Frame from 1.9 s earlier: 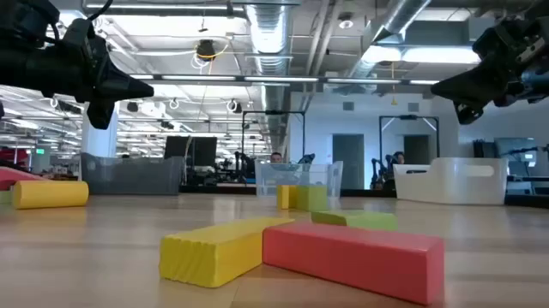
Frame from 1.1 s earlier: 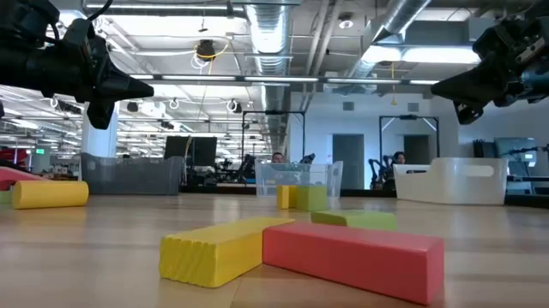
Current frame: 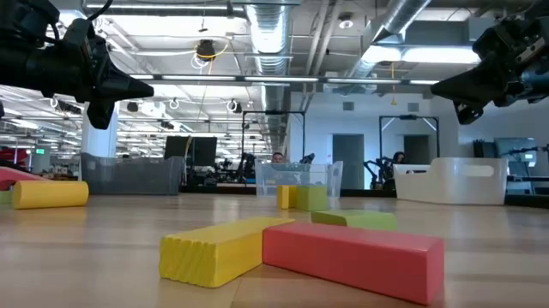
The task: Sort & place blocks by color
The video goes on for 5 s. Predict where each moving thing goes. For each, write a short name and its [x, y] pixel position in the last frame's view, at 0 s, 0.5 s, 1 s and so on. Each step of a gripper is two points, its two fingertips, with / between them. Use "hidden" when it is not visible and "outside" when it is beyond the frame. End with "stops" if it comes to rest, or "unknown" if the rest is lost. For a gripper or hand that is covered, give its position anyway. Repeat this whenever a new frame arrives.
robot's left gripper: [153, 93]/[153, 93] [153, 93]/[153, 93] [152, 92]/[152, 92] [155, 67]/[155, 67] [175, 29]/[175, 29] [207, 25]/[207, 24] [202, 37]/[203, 27] [197, 46]/[199, 32] stops
robot's right gripper: [434, 94]/[434, 94] [434, 94]/[434, 94] [433, 94]/[433, 95] [425, 69]/[425, 69] [420, 24]/[420, 25] outside [479, 26]/[481, 29] outside outside outside outside

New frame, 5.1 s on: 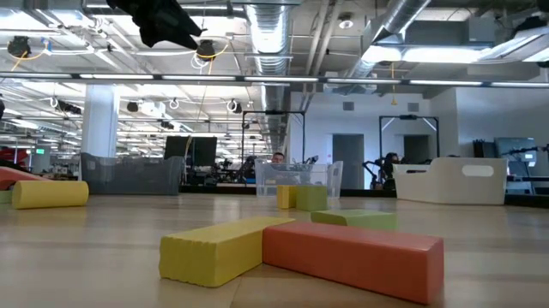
red wooden block: hidden hidden [445, 123] [439, 137] [442, 157] hidden hidden hidden hidden hidden hidden
yellow cylinder block: [51, 194] [51, 194] [51, 194] [51, 194] [51, 194] [51, 194] [51, 194] [51, 194] [51, 194] [53, 193] [79, 180]
robot's left gripper: [196, 47]/[200, 36] [197, 47]/[200, 36] [195, 50]/[200, 38] [160, 47]/[170, 34] [139, 95]/[150, 80] [138, 103]/[148, 87] [121, 122]/[127, 97] [68, 146]/[84, 129] [52, 180]/[66, 175] [44, 209]/[57, 214] [83, 191]/[87, 191]
robot's right gripper: outside outside [441, 111]/[452, 115] [430, 129]/[441, 129] [437, 156]/[452, 153] [423, 143]/[443, 141] [335, 78]/[349, 92] [309, 76]/[322, 96] [318, 88]/[329, 105] [337, 101]/[343, 115] [339, 103]/[344, 115]

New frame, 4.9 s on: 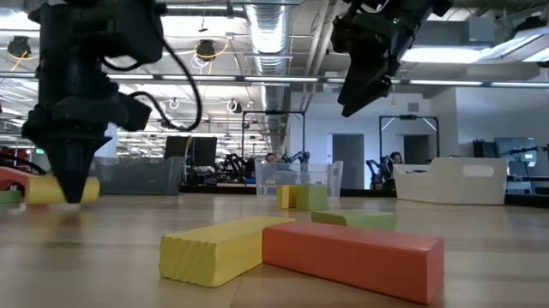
yellow cylinder block: [63, 190] [144, 141] [164, 99] [163, 107] [148, 147] [148, 166] [148, 186] stops
robot's left gripper: [71, 198]/[75, 199] [149, 148]/[153, 148] [174, 99]/[179, 97] [170, 104]/[175, 104] [148, 152]/[153, 152] [143, 160]/[153, 161] [143, 135]/[157, 132] [178, 74]/[179, 57] [198, 38]/[191, 8] [122, 102]/[97, 74] [122, 115]/[95, 92]
robot's right gripper: [339, 103]/[344, 115] [335, 102]/[341, 115] [318, 92]/[330, 108] [293, 64]/[308, 89] [291, 53]/[307, 81] [292, 52]/[308, 80] [297, 61]/[314, 87] [297, 65]/[310, 87] [292, 52]/[302, 79] [315, 50]/[320, 82] outside

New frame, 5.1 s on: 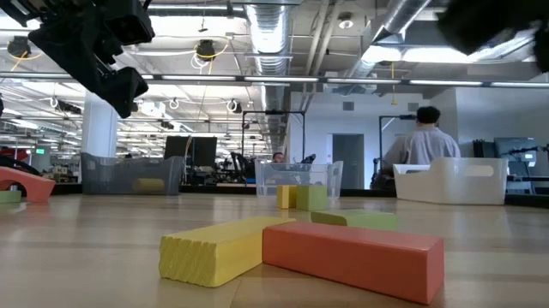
robot's left gripper: [126, 115]/[99, 93] [161, 91]/[142, 64] outside outside outside outside outside outside [127, 7]/outside outside outside
robot's right gripper: outside [547, 74]/[506, 114] [496, 110]/[456, 130] [401, 65]/[384, 99] [411, 57]/[395, 97] [408, 57]/[393, 96] [406, 56]/[392, 96] [384, 36]/[373, 81] outside outside outside

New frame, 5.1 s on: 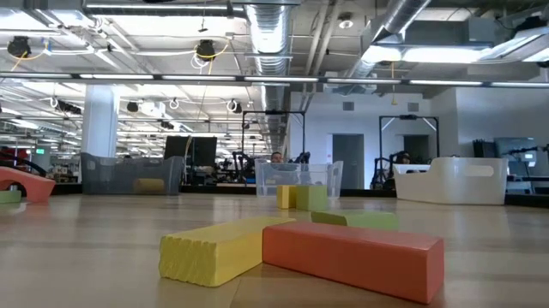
green wooden block: hidden hidden hidden [293, 18] [300, 133] [292, 167] [287, 187] stops
robot's left gripper: outside outside outside [167, 52]/[176, 27] [170, 101]/[186, 87] [182, 108]/[198, 95] [180, 111]/[189, 102] [182, 111]/[186, 105] [187, 111]/[188, 104] [199, 104]/[200, 95] [199, 106]/[202, 97]
robot's right gripper: outside outside outside [288, 19]/[288, 30] [289, 136]/[296, 141] [292, 153]/[302, 158] [297, 119]/[306, 128] [323, 52]/[329, 67] [478, 6]/[477, 25] outside outside

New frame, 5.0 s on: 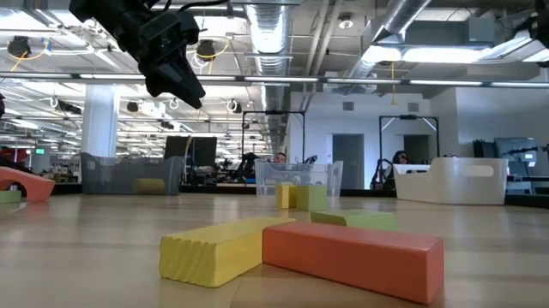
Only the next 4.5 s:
flat yellow block: hidden hidden hidden hidden hidden hidden hidden [347, 86] [301, 89] [243, 93]
robot's left gripper: [199, 106]/[202, 97] [200, 106]/[204, 97] [203, 105]/[208, 95] [201, 107]/[205, 97] [200, 107]/[204, 99] [200, 108]/[204, 98] [206, 88]/[210, 77] [191, 39]/[196, 24] [156, 64]/[166, 57] [139, 93]/[151, 86]
robot's right gripper: outside outside outside outside outside outside outside [355, 85]/[362, 95] [296, 74]/[301, 82] [243, 76]/[247, 84]

